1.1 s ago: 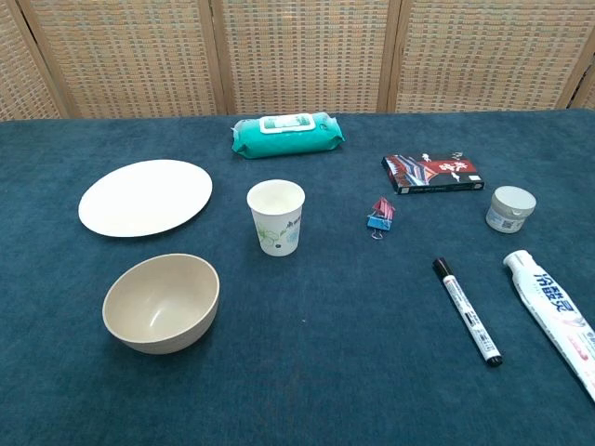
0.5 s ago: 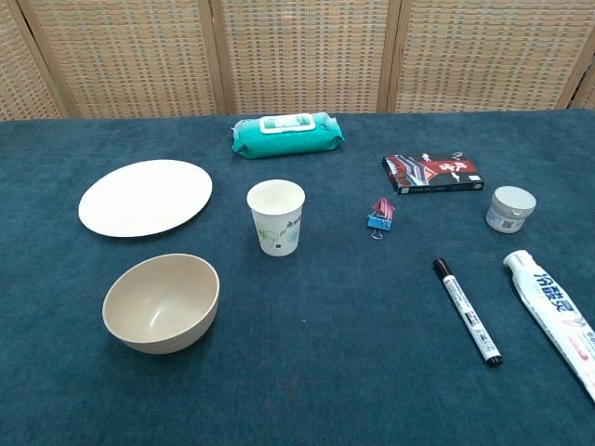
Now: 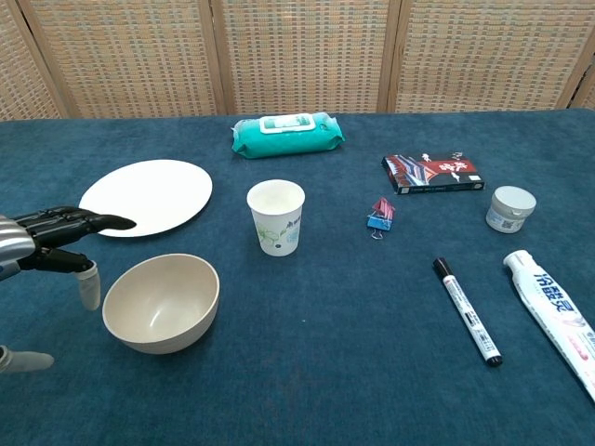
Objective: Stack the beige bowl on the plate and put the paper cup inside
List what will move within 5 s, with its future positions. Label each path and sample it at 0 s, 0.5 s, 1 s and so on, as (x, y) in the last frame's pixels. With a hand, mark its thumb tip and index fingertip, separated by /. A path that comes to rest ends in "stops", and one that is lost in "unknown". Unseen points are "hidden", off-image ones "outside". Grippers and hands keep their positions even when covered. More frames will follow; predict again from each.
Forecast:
beige bowl: (162, 304) (163, 304) (172, 281) (146, 214) (123, 156) (139, 170) (136, 177) (135, 181) (135, 181) (135, 181) hidden
five-fingered robot hand: (52, 361)/(92, 308) (106, 336)/(123, 313) (131, 309)/(130, 305) (113, 241)/(111, 234) (100, 176)/(98, 167) (118, 185)/(118, 177) (112, 193)/(126, 154) (119, 196)/(152, 122) (176, 191)/(211, 146) (240, 212)/(254, 194) (265, 213)/(270, 203)

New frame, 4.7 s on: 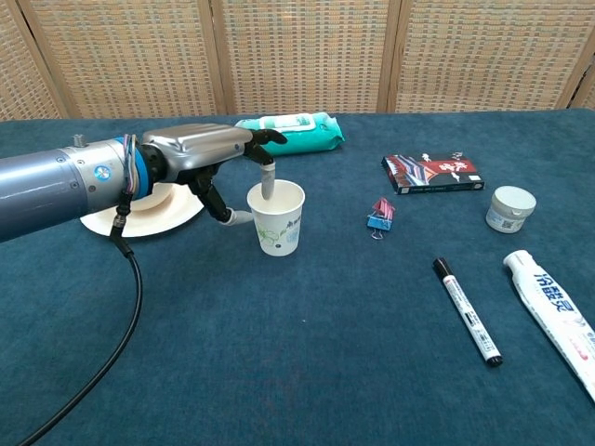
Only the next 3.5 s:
white paper cup: (276, 216) (281, 209) (233, 135) (122, 124) (114, 146) (127, 157) (131, 169) (132, 171)
five-fingered robot hand: (256, 216)/(267, 198) (267, 206)/(269, 201) (214, 133)/(217, 126) (102, 120)/(104, 113) (97, 144)/(98, 137) (111, 153)/(113, 148) (114, 179)/(135, 116) (76, 142)/(95, 52)

